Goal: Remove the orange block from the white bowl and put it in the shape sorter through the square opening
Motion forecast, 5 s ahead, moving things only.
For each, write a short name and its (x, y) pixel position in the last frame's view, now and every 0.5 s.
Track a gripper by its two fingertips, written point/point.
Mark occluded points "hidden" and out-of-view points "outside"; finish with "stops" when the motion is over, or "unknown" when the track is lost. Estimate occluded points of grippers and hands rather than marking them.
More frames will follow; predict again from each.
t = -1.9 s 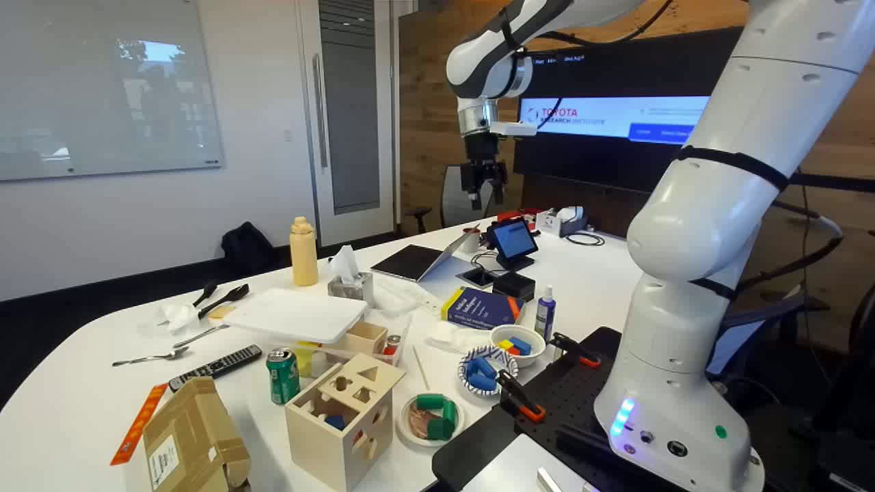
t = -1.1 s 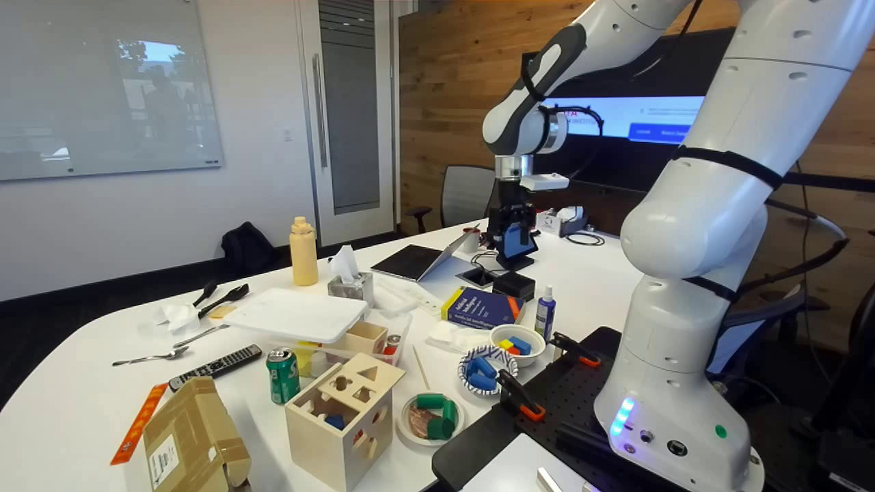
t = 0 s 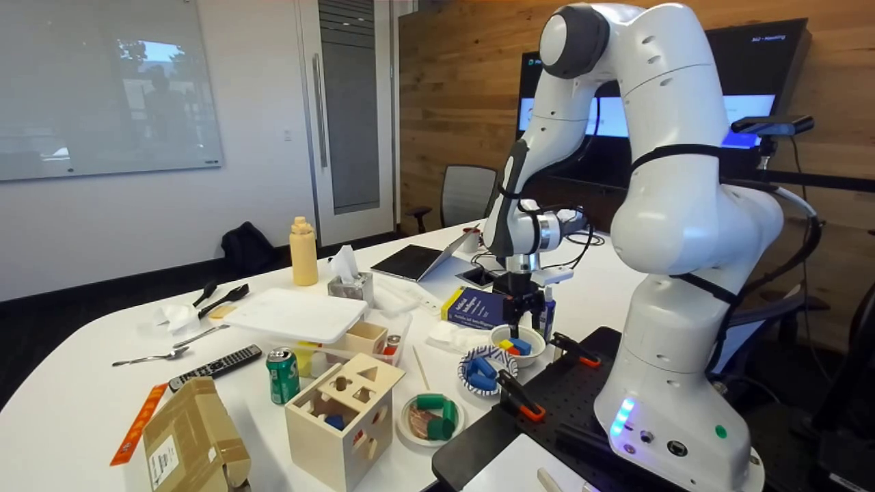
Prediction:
orange block: (502, 346) (502, 346) (502, 346) (502, 346) (502, 346) (504, 347) (507, 348) (509, 349) (509, 336) (483, 341) (457, 346)
gripper: (535, 328)/(516, 337) (530, 332)/(511, 340) (527, 339)/(508, 348) (523, 347)/(512, 352) (519, 350)/(518, 351) (523, 349)/(514, 353) (523, 351)/(511, 356) (521, 356)/(514, 360) (517, 336)/(510, 339) (503, 313)/(497, 317) (469, 335)/(464, 341)

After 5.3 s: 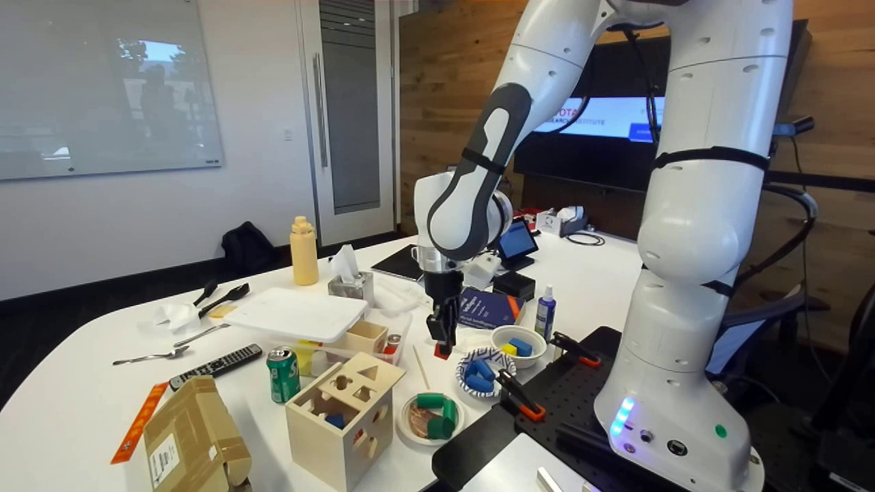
orange block: (443, 348) (403, 360) (375, 368) (366, 371) (358, 374) (361, 373) (368, 377) (372, 382) (370, 385) stops
gripper: (449, 345)/(444, 353) (411, 353)/(406, 362) (383, 360)/(376, 370) (368, 370)/(360, 380) (361, 372)/(353, 382) (364, 369)/(356, 380) (373, 374)/(364, 385) (376, 377)/(367, 388) (374, 381)/(366, 392) (373, 382)/(365, 394) (376, 389)/(367, 400)

